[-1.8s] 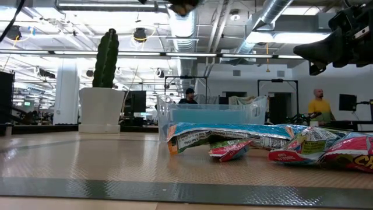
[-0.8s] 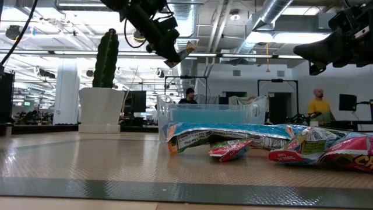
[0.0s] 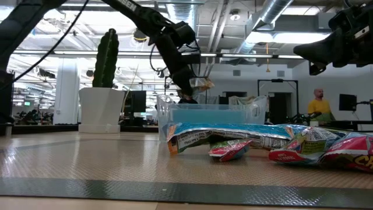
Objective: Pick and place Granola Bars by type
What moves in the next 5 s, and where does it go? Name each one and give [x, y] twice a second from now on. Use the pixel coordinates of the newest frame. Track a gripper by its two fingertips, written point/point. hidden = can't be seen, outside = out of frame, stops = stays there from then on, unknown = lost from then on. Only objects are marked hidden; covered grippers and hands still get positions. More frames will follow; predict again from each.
blue granola bar: [230, 136] [230, 136] [230, 136] [230, 136] [229, 136] [229, 136] [228, 135] [231, 127] [236, 115] [228, 91] [213, 59]
robot's left gripper: [190, 94]/[190, 95] [187, 95]/[188, 98] [193, 72]/[194, 73] [198, 43]/[193, 40] [179, 14]/[166, 3] [211, 67]/[205, 63] [209, 118]/[200, 118] [216, 140]/[207, 145] [212, 142]/[210, 143] [214, 25]/[212, 22] [203, 15]/[203, 14]

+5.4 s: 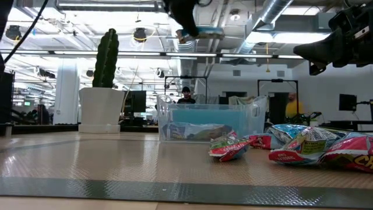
blue granola bar: [200, 34] [189, 51] [202, 67] hidden hidden hidden hidden hidden hidden hidden hidden
robot's left gripper: [195, 34]/[196, 35] [185, 51]/[186, 52] [196, 68]/[197, 68] [198, 96]/[199, 96] [196, 98]/[197, 100] [205, 61]/[205, 61] [195, 16]/[186, 11] [149, 32]/[133, 25] [187, 64]/[182, 56] [192, 82]/[201, 66] [213, 111]/[227, 94]

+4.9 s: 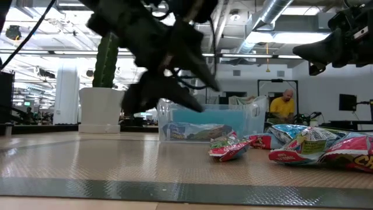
robot's left gripper: [205, 108]/[218, 90] [206, 122]/[221, 112] [204, 120]/[220, 109] [198, 88]/[208, 71] [146, 70]/[146, 53] [106, 63]/[97, 50] [99, 56]/[88, 48] [91, 58]/[82, 52] [90, 55]/[80, 48] stops
robot's right gripper: [293, 52]/[293, 52] [293, 52]/[293, 52] [293, 52]/[293, 52] [293, 52]/[293, 52] [293, 52]/[293, 52] [293, 52]/[293, 52] [293, 52]/[293, 52] [293, 52]/[293, 52] [293, 52]/[293, 52] [293, 52]/[293, 52] [293, 41]/[293, 41]

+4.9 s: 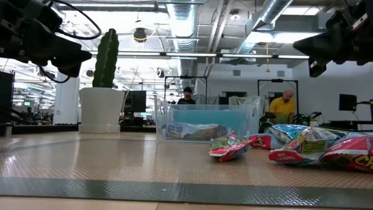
blue granola bar: hidden hidden hidden hidden hidden hidden hidden hidden hidden [307, 110] [271, 83]
robot's right gripper: [293, 46]/[293, 46] [287, 47]/[287, 47] [273, 68]/[273, 68] [322, 87]/[319, 87] outside/[360, 97] outside/[362, 117] [372, 130]/[358, 127] outside/[365, 139] [371, 148]/[368, 147] [290, 109]/[290, 109] [257, 64]/[260, 64]

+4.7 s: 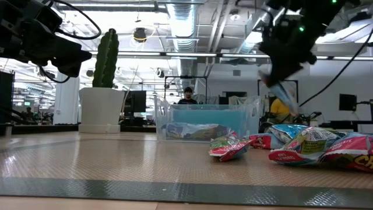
blue granola bar: [280, 93] [266, 76] [246, 68] [222, 65] [217, 68] [212, 71] [209, 72] hidden hidden hidden hidden
robot's right gripper: [268, 85]/[269, 85] [253, 62]/[255, 62] [245, 57]/[247, 57] [214, 60]/[216, 59] [216, 63]/[217, 63] [209, 57]/[211, 57] [196, 76]/[196, 76] [194, 86]/[195, 84] [207, 83]/[211, 82] [259, 51]/[270, 56] [270, 51]/[283, 55]

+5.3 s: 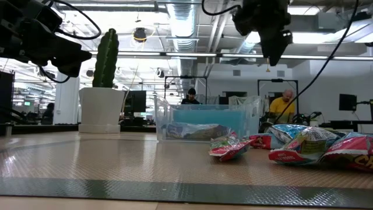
blue granola bar: [291, 135] [291, 135] [291, 135] [291, 135] [291, 135] [291, 135] [292, 134] [277, 125] [220, 85] [133, 17] [161, 36]
robot's right gripper: [268, 57]/[273, 65] [290, 51]/[269, 56] [301, 58]/[269, 55] [312, 95]/[276, 92] [313, 120]/[275, 116] [309, 126]/[273, 122] [304, 137]/[280, 134] [286, 133]/[281, 132] [201, 67]/[199, 67] outside [158, 28]/[159, 28]

